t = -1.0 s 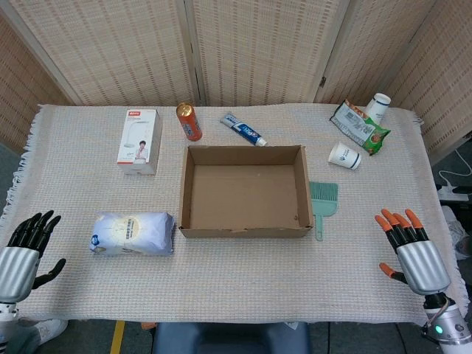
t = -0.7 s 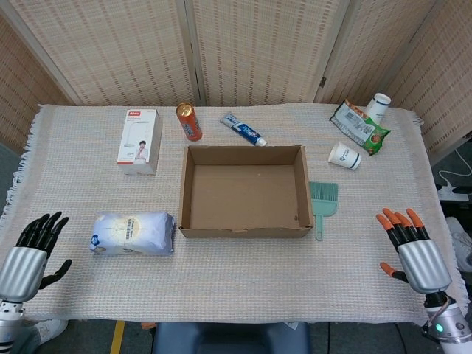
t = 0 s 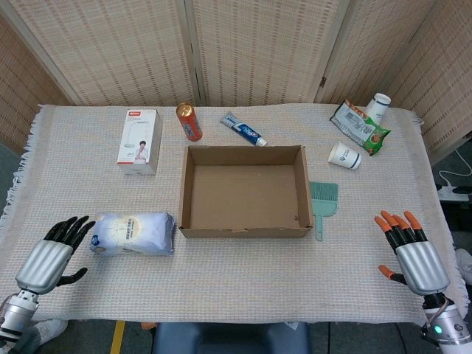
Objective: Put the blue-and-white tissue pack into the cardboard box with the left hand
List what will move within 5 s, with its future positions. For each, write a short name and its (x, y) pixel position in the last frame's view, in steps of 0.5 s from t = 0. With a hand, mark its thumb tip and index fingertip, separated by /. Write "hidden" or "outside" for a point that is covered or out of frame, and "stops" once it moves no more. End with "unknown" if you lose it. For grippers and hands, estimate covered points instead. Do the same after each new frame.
blue-and-white tissue pack: (132, 234) (132, 234) (132, 234) (132, 232) (126, 232) (102, 195) (153, 193) (221, 198) (249, 197) (250, 188) (242, 187)
left robot hand: (86, 269)/(94, 222) (107, 261)/(118, 217) (125, 255)/(138, 212) (125, 249)/(136, 207) (120, 247)/(129, 213) (97, 213)/(105, 175) (143, 211)/(158, 170) (205, 215)/(223, 174) (235, 212)/(252, 175) (239, 203)/(255, 165) (233, 195)/(250, 152)
right robot hand: (379, 266)/(375, 218) (382, 266)/(378, 216) (384, 264)/(382, 214) (386, 263)/(384, 212) (386, 262)/(385, 212) (387, 260)/(388, 209) (389, 262)/(389, 210) (393, 258)/(398, 206) (398, 256)/(405, 203) stops

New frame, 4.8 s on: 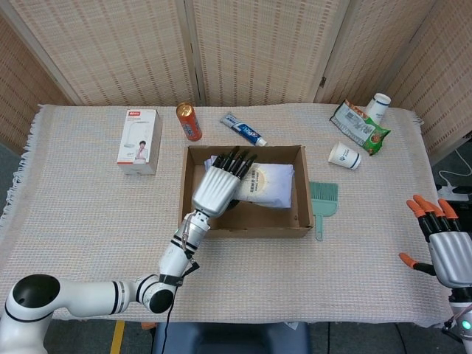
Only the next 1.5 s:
blue-and-white tissue pack: (248, 182) (234, 195) stops
left robot hand: (240, 198)/(256, 156) (223, 191)/(240, 146) (133, 181)/(136, 131) (98, 221)/(100, 176)
right robot hand: (400, 254)/(407, 201) (399, 255)/(406, 202) (394, 259)/(398, 206) (391, 261)/(393, 209)

